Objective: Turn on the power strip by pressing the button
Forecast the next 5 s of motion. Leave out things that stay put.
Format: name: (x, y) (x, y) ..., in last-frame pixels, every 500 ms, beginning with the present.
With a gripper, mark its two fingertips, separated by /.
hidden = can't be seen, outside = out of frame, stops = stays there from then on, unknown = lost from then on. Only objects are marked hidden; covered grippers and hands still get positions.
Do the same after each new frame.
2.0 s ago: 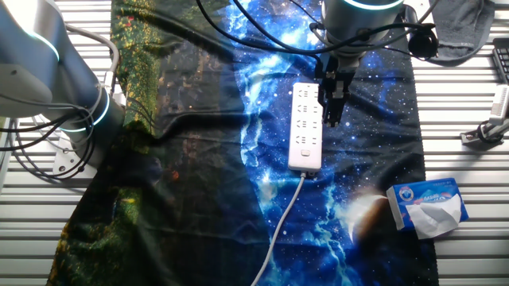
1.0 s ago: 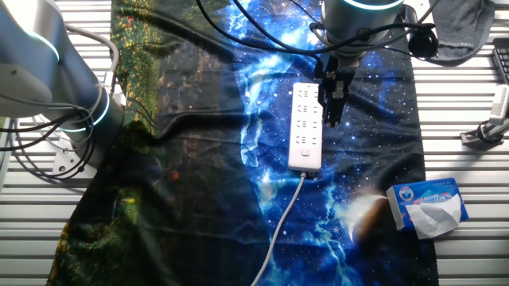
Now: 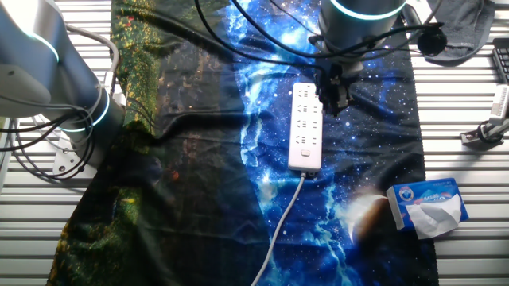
gripper: (319, 92)/(327, 114) (322, 103)/(323, 104) (323, 103)/(323, 103) (323, 103)/(323, 103) (322, 104)/(322, 104) (322, 99)/(324, 111) (323, 108)/(329, 133) (326, 130)/(334, 156) (322, 142)/(332, 176) (320, 147)/(326, 182) (320, 147)/(326, 182)

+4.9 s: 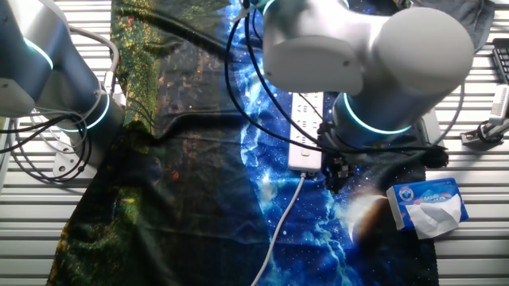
gripper: (321, 148)/(326, 182) (320, 148)/(327, 182) (320, 148)/(326, 182) (320, 148)/(327, 183) (320, 148)/(327, 183) (314, 148)/(320, 182) (309, 154)/(316, 187) (305, 155)/(311, 187) stops

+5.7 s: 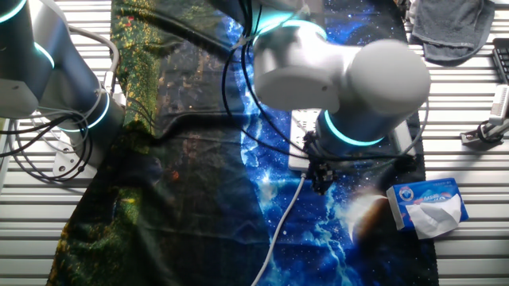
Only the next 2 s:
gripper: (307, 153)/(313, 185) (307, 151)/(314, 183) (307, 149)/(315, 182) (313, 150)/(321, 178) (315, 158)/(317, 165)

